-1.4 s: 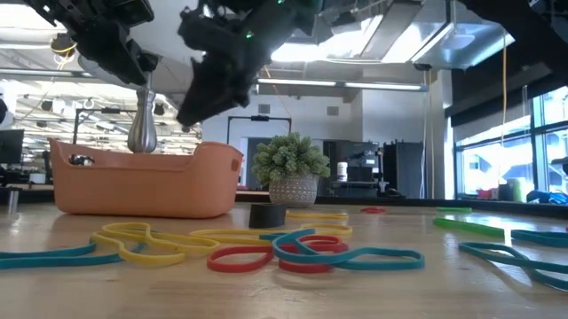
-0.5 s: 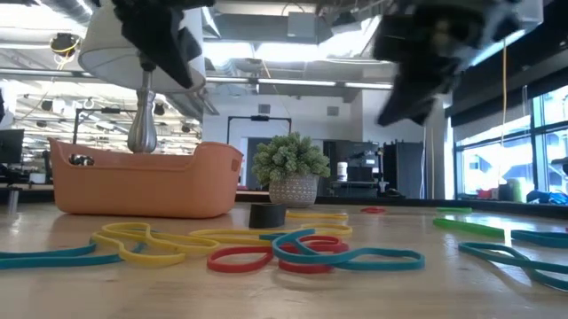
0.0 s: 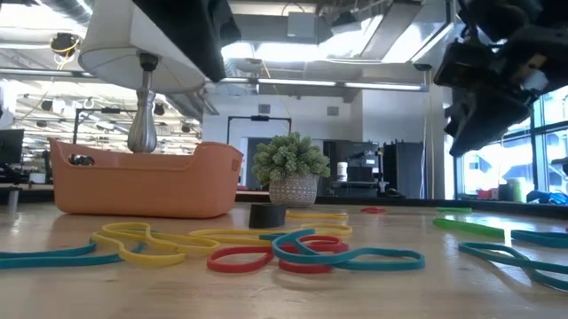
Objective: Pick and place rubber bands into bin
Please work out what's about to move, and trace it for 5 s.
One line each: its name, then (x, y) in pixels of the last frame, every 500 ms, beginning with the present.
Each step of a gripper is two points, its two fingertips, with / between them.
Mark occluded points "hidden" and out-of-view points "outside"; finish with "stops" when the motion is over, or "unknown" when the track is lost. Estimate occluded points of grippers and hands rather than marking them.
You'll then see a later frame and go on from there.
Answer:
yellow rubber band: (153, 244) (152, 243) (151, 243) (151, 243) (142, 166) (136, 78) (142, 122) hidden hidden hidden hidden
robot's left gripper: (219, 82)/(219, 82) (201, 156)/(188, 148) (177, 223)/(152, 227) (158, 259)/(153, 261) (108, 115)/(107, 114) (151, 35)/(151, 35) (132, 128)/(132, 128) (138, 183)/(137, 183) (144, 180)/(133, 179) (168, 112)/(163, 109) (171, 55)/(171, 55)
robot's right gripper: (453, 154)/(453, 155) (459, 156)/(458, 157) (459, 156)/(458, 157) (459, 156)/(458, 157) (457, 154)/(456, 155) (451, 155)/(451, 156) (412, 126)/(412, 127) (396, 114)/(397, 116) stops

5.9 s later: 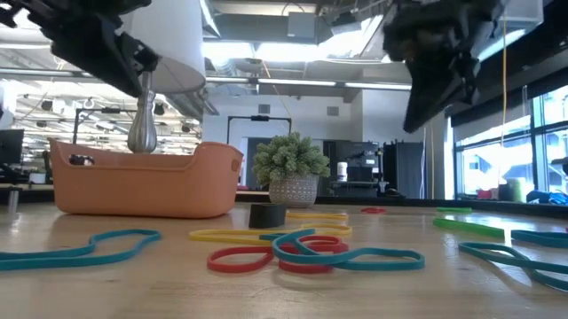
green rubber band: (469, 228) (413, 185) (357, 142) (301, 99) hidden hidden hidden hidden hidden hidden hidden
robot's left gripper: (139, 94)/(139, 94) (139, 87)/(139, 87) (138, 83)/(138, 83) (138, 82)/(138, 82) (139, 82)/(139, 82) (139, 82)/(139, 82) (144, 81)/(144, 81) (169, 74)/(169, 74) (144, 78)/(144, 78) (108, 153)/(105, 136) (63, 257)/(40, 270)
robot's right gripper: (407, 133)/(407, 133) (443, 218)/(452, 217) (443, 224)/(444, 224) (297, 88)/(297, 88) (195, 114)/(195, 114) (206, 153)/(213, 154) (225, 110)/(234, 113) (307, 110)/(309, 112) (433, 145)/(432, 148) (458, 164)/(456, 167) (458, 165)/(456, 167)

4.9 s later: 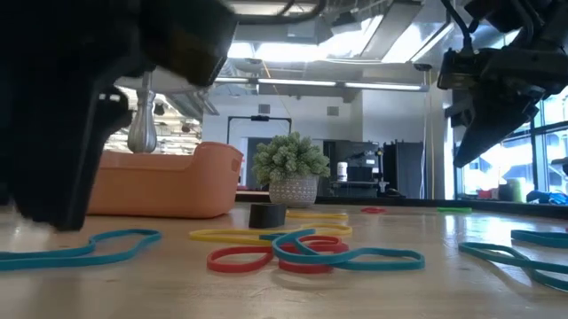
teal rubber band: (78, 251) (78, 249) (86, 191) (103, 157) (127, 138) (130, 147) hidden hidden hidden hidden hidden
robot's left gripper: (75, 233)/(58, 236) (36, 295)/(14, 317) (55, 160)/(55, 160) (147, 18)/(147, 18) (179, 47)/(179, 47) (144, 151)/(144, 151) (150, 165)/(145, 164) (169, 120)/(166, 117) (213, 89)/(213, 89) (183, 93)/(183, 93) (160, 66)/(160, 66)
robot's right gripper: (458, 165)/(456, 167) (458, 165)/(455, 166) (456, 164)/(454, 166) (446, 157)/(444, 160) (437, 153)/(437, 156) (419, 150)/(421, 153) (408, 148)/(411, 151) (408, 148)/(411, 152) (401, 144)/(404, 147) (352, 135)/(364, 140) (347, 191)/(373, 193)

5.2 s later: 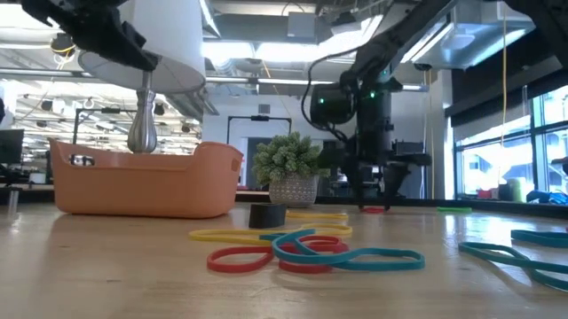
red rubber band: (373, 210) (379, 208) (360, 158) (308, 132) (247, 144) (186, 156) hidden hidden hidden hidden hidden
robot's left gripper: (150, 69)/(150, 69) (143, 70)/(143, 70) (144, 70)/(144, 70) (146, 80)/(146, 80) (150, 69)/(150, 69) (146, 67)/(146, 67) (146, 67)/(146, 67) (154, 67)/(154, 67) (137, 44)/(137, 43) outside outside
robot's right gripper: (359, 210)/(384, 210) (379, 222)/(381, 222) (366, 161)/(366, 161) (276, 78)/(276, 78) (183, 108)/(183, 108) (183, 168)/(185, 169) (188, 147)/(197, 151) (244, 117)/(244, 117) (378, 111)/(378, 112) (442, 137)/(442, 137) (437, 130)/(437, 130)

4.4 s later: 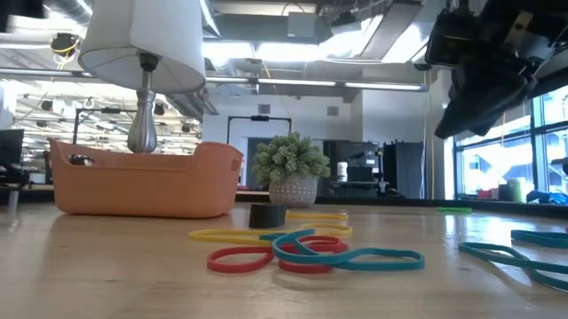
robot's left gripper: outside outside outside outside (103, 43)/(103, 43) (139, 141)/(139, 141) (125, 174)/(125, 174) (123, 182)/(114, 183) (126, 161)/(117, 161) (158, 99)/(158, 98) (194, 71)/(194, 71)
robot's right gripper: (439, 136)/(439, 136) (437, 130)/(437, 130) (436, 128)/(436, 129) (436, 128)/(436, 129) (429, 118)/(428, 119) (416, 118)/(416, 118) (385, 112)/(385, 112) (378, 115)/(379, 115) (379, 115)/(379, 116) (372, 112)/(373, 114) (352, 113)/(354, 121)

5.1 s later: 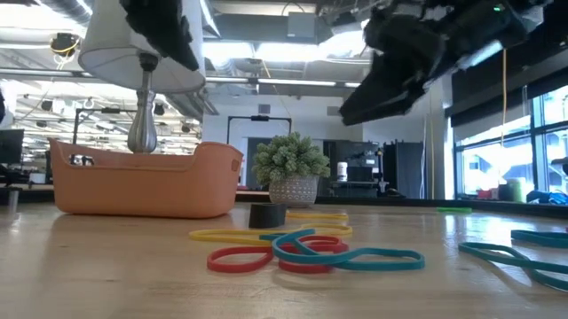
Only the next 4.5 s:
yellow rubber band: (315, 215) (315, 215) (315, 215) (328, 191) (312, 109) (238, 61) (195, 107) (197, 139) hidden hidden
robot's left gripper: (195, 69)/(195, 69) (166, 76)/(166, 76) (154, 61)/(154, 61) stops
robot's right gripper: (338, 116)/(342, 124) (320, 197)/(325, 195) (337, 234)/(340, 233) (349, 187)/(349, 188) (317, 66)/(317, 66) (244, 26)/(244, 26) (200, 92)/(200, 92) (203, 107)/(204, 107) (207, 127)/(216, 132) (246, 120)/(247, 121)

